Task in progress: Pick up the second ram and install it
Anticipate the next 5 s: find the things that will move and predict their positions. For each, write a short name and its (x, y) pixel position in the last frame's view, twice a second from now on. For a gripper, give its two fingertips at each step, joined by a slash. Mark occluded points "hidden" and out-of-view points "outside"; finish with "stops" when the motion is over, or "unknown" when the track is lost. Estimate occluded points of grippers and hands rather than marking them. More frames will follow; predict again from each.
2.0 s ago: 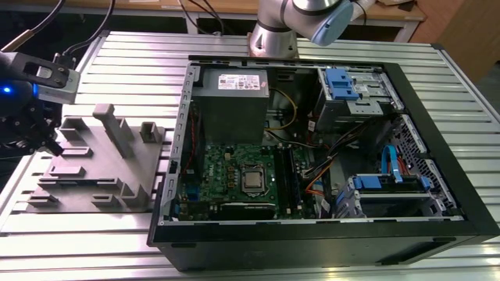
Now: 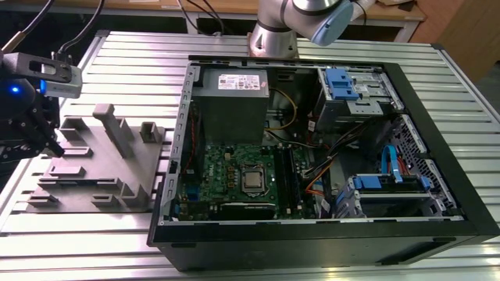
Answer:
gripper: (59, 164)/(59, 164) (59, 165)/(59, 165) (60, 166)/(60, 166) (61, 167)/(61, 167) (62, 169)/(62, 169) (62, 172)/(62, 172) (64, 173)/(64, 173) (65, 175)/(65, 175) (66, 176)/(66, 176) stops

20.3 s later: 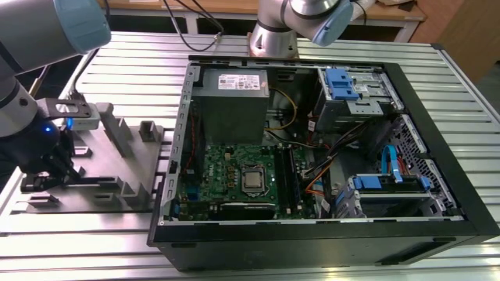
dark RAM stick: (79, 180) (77, 178) (75, 176) (73, 174) (71, 171) (68, 168) (65, 164) (62, 161) (58, 157) (54, 153) (50, 148)
gripper: (76, 188)/(76, 188) (75, 187)/(75, 187) (72, 184)/(72, 184) (69, 182)/(69, 182) (66, 179)/(66, 179) (63, 176)/(63, 176) (59, 172)/(59, 172) (56, 169)/(56, 169) (53, 166)/(53, 166) (48, 162)/(48, 162) (44, 157)/(44, 157)

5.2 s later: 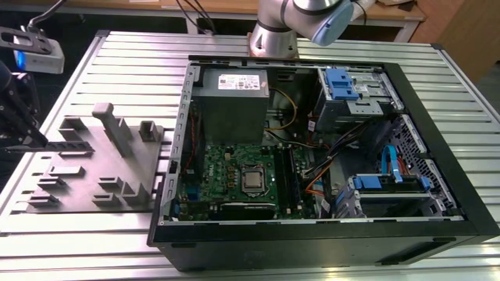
dark RAM stick: (48, 147) (44, 142) (40, 138) (35, 131) (29, 125) (23, 119) (18, 113) (13, 107) (9, 103) (11, 103) (14, 103)
gripper: (42, 155)/(42, 155) (37, 151)/(37, 151) (32, 146)/(32, 146) (26, 141)/(26, 141) (20, 135)/(20, 135) (12, 128)/(12, 128) (6, 122)/(6, 122) outside outside outside (2, 113)/(2, 113)

